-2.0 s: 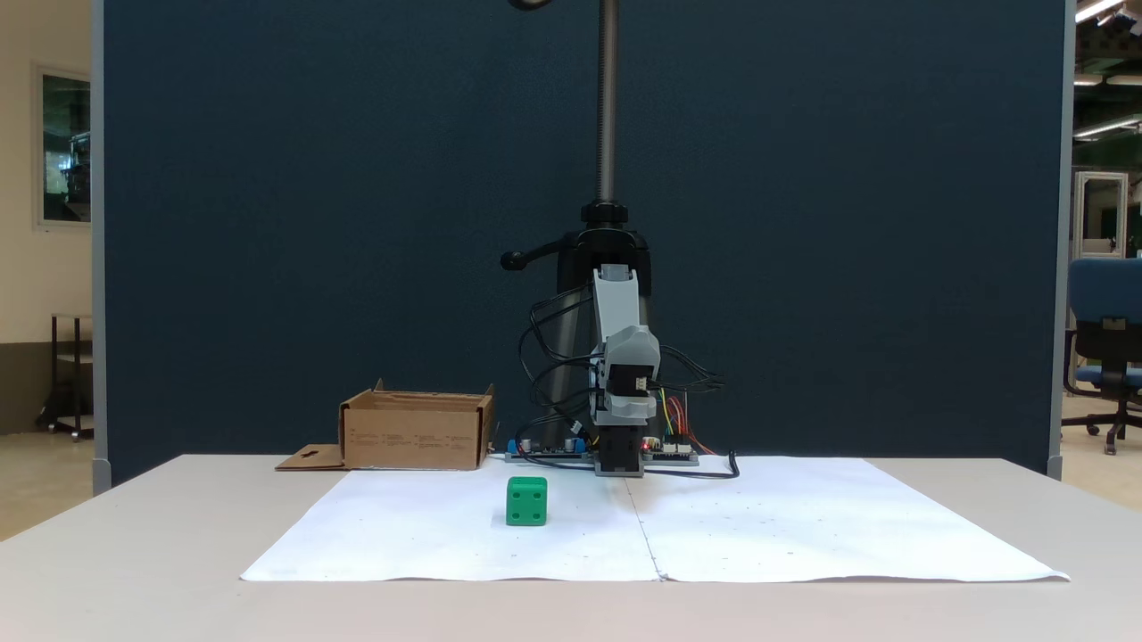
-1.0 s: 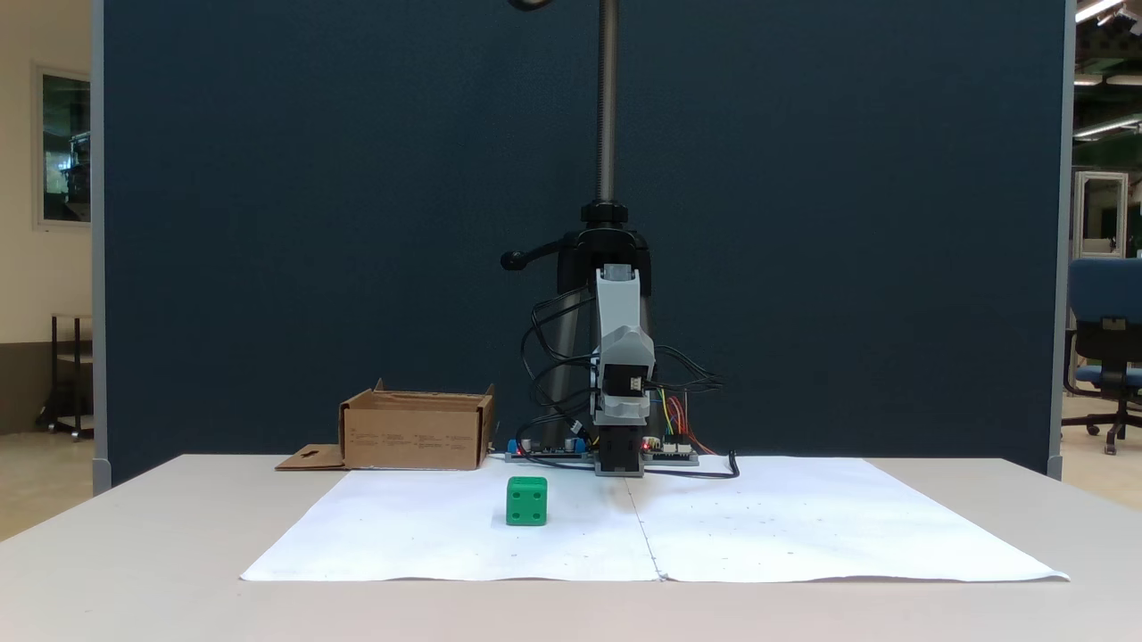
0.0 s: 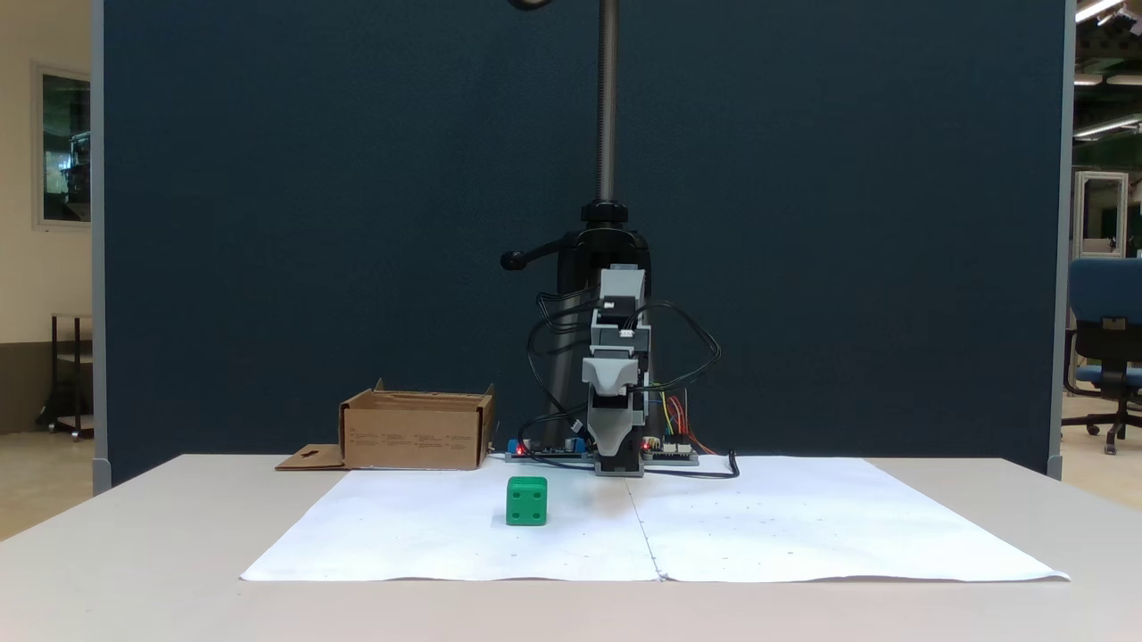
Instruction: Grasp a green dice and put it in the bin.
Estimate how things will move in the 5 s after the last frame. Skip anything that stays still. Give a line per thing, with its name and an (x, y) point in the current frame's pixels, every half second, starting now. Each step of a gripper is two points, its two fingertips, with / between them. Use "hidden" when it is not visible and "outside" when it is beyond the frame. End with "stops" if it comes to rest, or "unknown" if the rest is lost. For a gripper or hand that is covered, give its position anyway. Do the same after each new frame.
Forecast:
gripper: (618, 371)/(619, 420) (579, 379)/(589, 410) (523, 369)/(530, 397) (501, 400)/(506, 416) (502, 448)/(506, 453) (517, 480)/(517, 479) (509, 481)/(513, 480) (513, 492)/(522, 490) (517, 511)/(525, 504) (511, 518)/(521, 509) (516, 522)/(525, 512)

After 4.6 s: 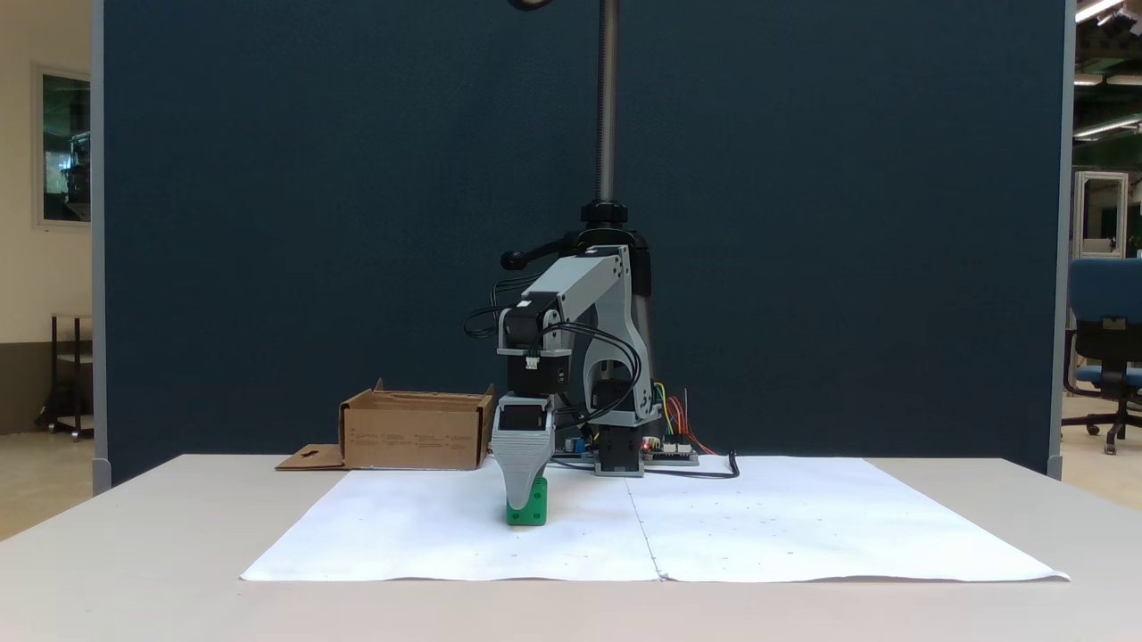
green dice: (526, 501) (526, 501) (526, 501) (526, 501) (526, 501) (526, 501) (518, 482) (501, 447) (454, 375) (428, 328) (430, 357)
gripper: (511, 518)/(521, 510) (516, 522)/(525, 513) (518, 528)/(526, 518) (522, 534)/(525, 522) (516, 539)/(518, 528) (509, 537)/(512, 529) (508, 536)/(510, 531) (472, 464)/(476, 470) (386, 347)/(401, 363) (381, 312)/(401, 327) (385, 353)/(407, 363)

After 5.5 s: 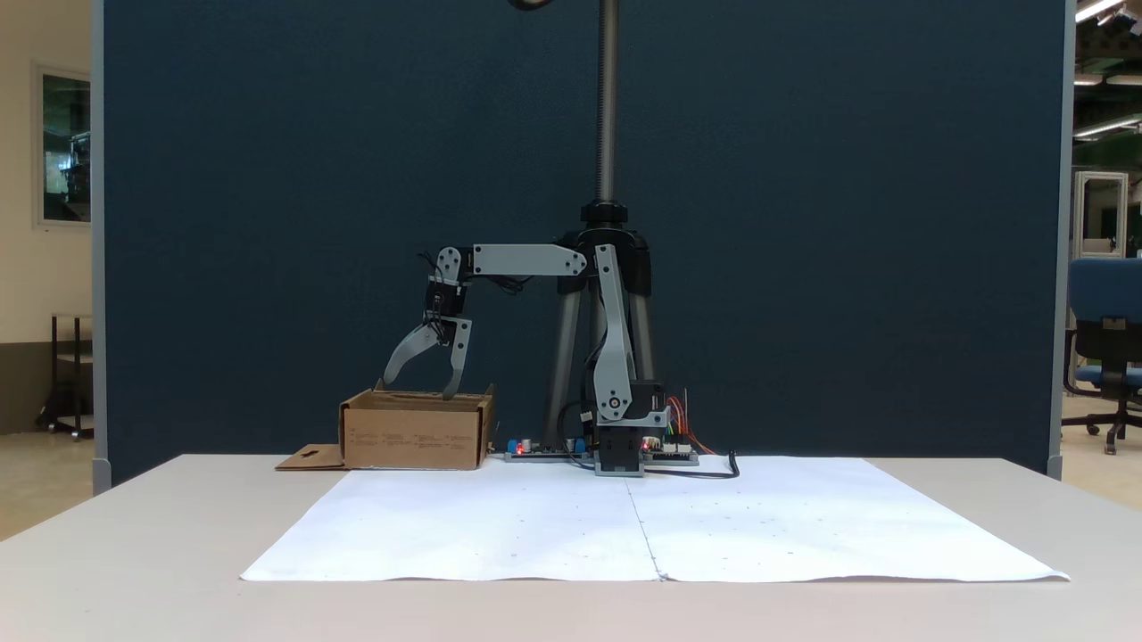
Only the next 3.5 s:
gripper: (367, 373)/(410, 388) (319, 300)/(351, 336) (369, 183)/(385, 243) (570, 281)/(582, 338) (632, 349)/(635, 404) (648, 399)/(641, 451) (645, 334)/(642, 394) (643, 298)/(641, 356)

